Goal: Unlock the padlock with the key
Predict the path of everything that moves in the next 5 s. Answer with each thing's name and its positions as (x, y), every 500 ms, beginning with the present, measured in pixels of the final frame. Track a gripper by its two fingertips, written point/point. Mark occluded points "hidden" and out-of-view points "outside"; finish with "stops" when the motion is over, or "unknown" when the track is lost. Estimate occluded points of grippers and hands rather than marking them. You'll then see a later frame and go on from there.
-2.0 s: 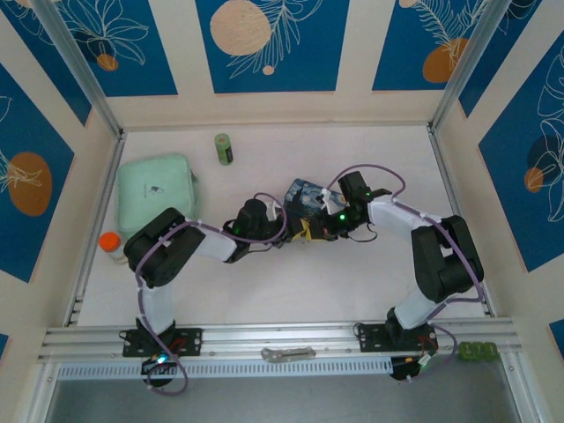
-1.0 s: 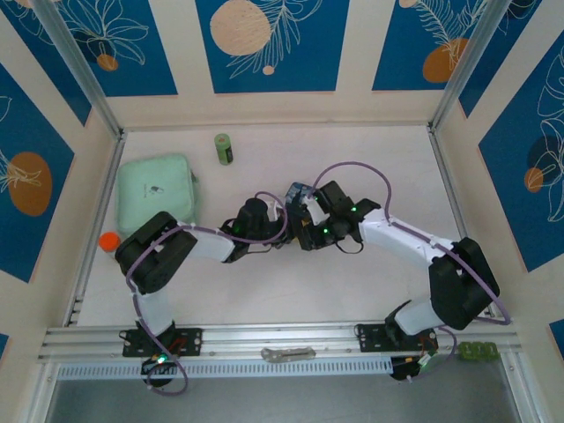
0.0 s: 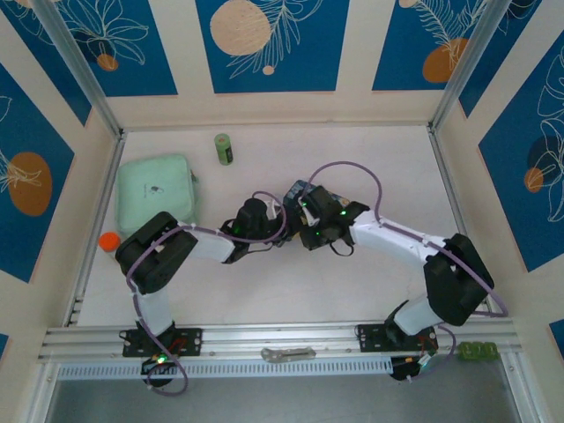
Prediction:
small black padlock: hidden (306, 234) (309, 234) (305, 244) (303, 247) hidden hidden hidden (310, 246) hidden hidden
small silver keys: hidden (305, 244) (311, 243) (306, 256) (304, 259) (303, 258) (303, 259) (307, 258) (315, 257) (314, 251) (314, 246)
robot's left gripper: (308, 227)/(308, 227) (311, 223)/(311, 223) (311, 224)/(311, 223) (302, 244)/(307, 240) (276, 240)/(290, 229) (256, 228)/(271, 216) (254, 233)/(268, 220) (255, 231)/(268, 218) (263, 200)/(278, 190) (285, 203)/(297, 196) (294, 201)/(297, 198)
robot's right gripper: (309, 238)/(314, 236) (307, 236)/(310, 237) (309, 229)/(320, 232) (315, 220)/(329, 222) (303, 234)/(318, 232) (298, 245)/(310, 241) (301, 248)/(314, 244) (305, 243)/(310, 241) (308, 243)/(311, 242) (305, 237)/(307, 236) (306, 232)/(309, 230)

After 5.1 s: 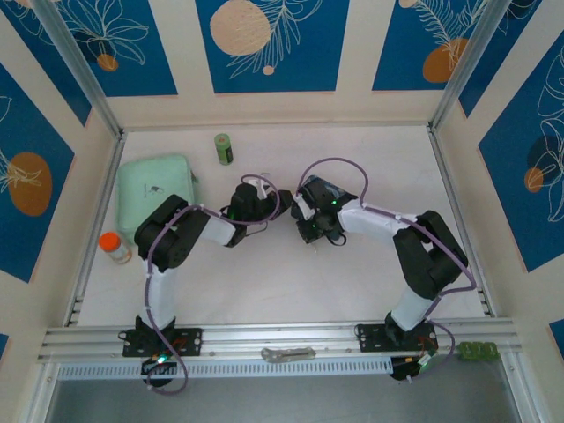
blue painted tin box: (323, 206) (325, 198) (324, 197) (323, 201) (323, 202) (323, 202) (325, 194) stops
small black padlock: hidden (308, 222) hidden hidden (314, 226) (314, 226) (315, 226) (309, 229) (296, 237) stops
small silver keys: (314, 246) (306, 229) (305, 229) (310, 238) (316, 236) (317, 235) (324, 233) (319, 235) (309, 242) stops
robot's left gripper: (294, 201)/(297, 198) (288, 221)/(297, 213) (279, 229)/(289, 220) (277, 231)/(287, 222) (297, 225)/(305, 221) (303, 218)/(309, 215) (306, 215)/(307, 215) (301, 217)/(301, 217) (283, 232)/(283, 232) (263, 229)/(277, 222) (186, 194)/(217, 190)
robot's right gripper: (307, 232)/(309, 231) (304, 214)/(306, 214) (299, 225)/(301, 225) (301, 230)/(320, 228) (328, 206)/(348, 210) (335, 204)/(356, 211) (339, 200)/(358, 209) (338, 195)/(356, 205) (336, 194)/(358, 202) (355, 197)/(381, 204) (368, 210)/(393, 215)

